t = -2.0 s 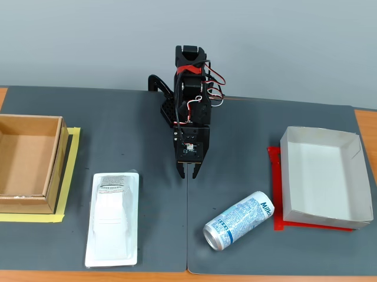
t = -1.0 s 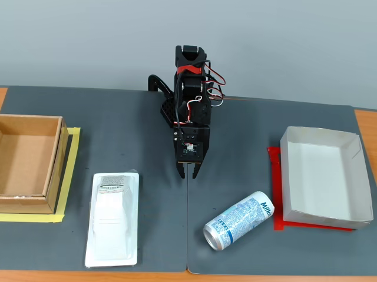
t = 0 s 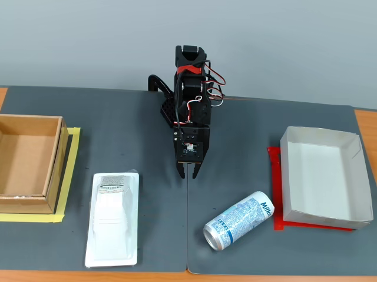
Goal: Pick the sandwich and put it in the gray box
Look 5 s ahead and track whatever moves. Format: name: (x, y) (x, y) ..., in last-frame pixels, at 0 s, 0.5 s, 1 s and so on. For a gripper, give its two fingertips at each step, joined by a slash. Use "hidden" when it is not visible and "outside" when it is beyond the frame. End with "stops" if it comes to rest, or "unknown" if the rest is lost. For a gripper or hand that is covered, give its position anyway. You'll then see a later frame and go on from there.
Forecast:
gripper: (191, 179)/(187, 179) (191, 179)/(187, 179) (191, 179)/(186, 179) (193, 171)/(188, 171) (180, 158)/(175, 158) (155, 148)/(127, 139) (145, 165)/(100, 164) (144, 177)/(101, 183) (140, 186)/(97, 190) (137, 197)/(94, 202) (137, 203)/(95, 209)

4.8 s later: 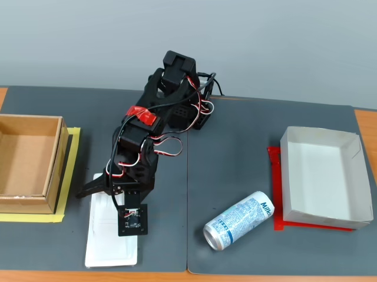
sandwich in white and orange wrapper: (112, 220) (112, 220) (113, 220) (114, 220) (121, 223) (135, 228) (157, 222) (238, 195) (295, 157) (330, 123) (346, 140)
gripper: (136, 203)/(93, 208) (137, 206)/(96, 212) (135, 208)/(102, 213) (135, 209)/(121, 211) (136, 209)/(123, 211) (145, 208)/(133, 210) (158, 197)/(146, 199) (237, 172)/(229, 176) (301, 124)/(298, 130) (320, 98)/(316, 106) (347, 113)/(340, 122)

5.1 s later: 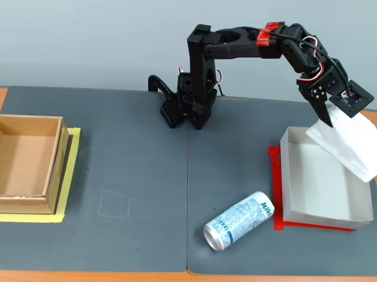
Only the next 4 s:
sandwich in white and orange wrapper: (347, 142) (346, 147) (330, 170) stops
gripper: (347, 113)/(341, 121) (346, 116)/(339, 125) (345, 119)/(333, 133) (308, 138)/(297, 147) (233, 153)/(233, 153) (199, 156)/(199, 156) (189, 166)/(189, 166) (188, 180)/(188, 180) (189, 180)/(189, 180)

